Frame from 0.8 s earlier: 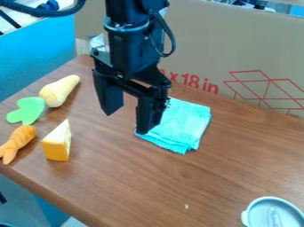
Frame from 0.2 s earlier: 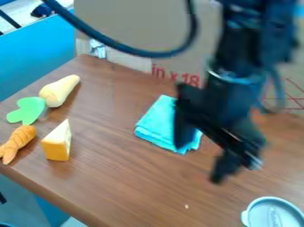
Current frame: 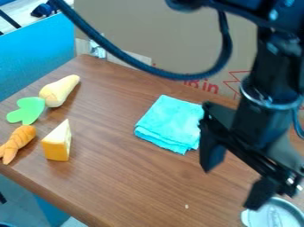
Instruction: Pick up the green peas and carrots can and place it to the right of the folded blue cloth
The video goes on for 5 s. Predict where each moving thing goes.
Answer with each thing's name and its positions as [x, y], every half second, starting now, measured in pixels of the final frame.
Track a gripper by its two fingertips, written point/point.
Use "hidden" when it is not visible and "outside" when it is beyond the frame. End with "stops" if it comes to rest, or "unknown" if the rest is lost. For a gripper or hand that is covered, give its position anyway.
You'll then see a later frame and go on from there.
green peas and carrots can: [273, 225] [273, 225] [273, 225] [273, 225] [273, 225] [271, 225] [259, 225] [243, 221] [234, 193] [227, 161] [223, 141]
black robot gripper: [207, 172]/[250, 209] [211, 202]/[257, 224] [222, 221]/[271, 225] [238, 225]/[287, 225] [252, 225]/[300, 225] [255, 225]/[297, 225] [239, 224]/[282, 225] [224, 212]/[268, 225] [220, 181]/[259, 199] [219, 147]/[251, 163] [205, 127]/[234, 144]

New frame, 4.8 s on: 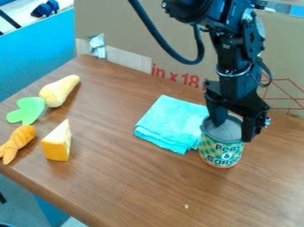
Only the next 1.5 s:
black robot gripper: [218, 126]/[246, 142] [187, 128]/[217, 147] [156, 129]/[188, 152] [125, 131]/[159, 157]

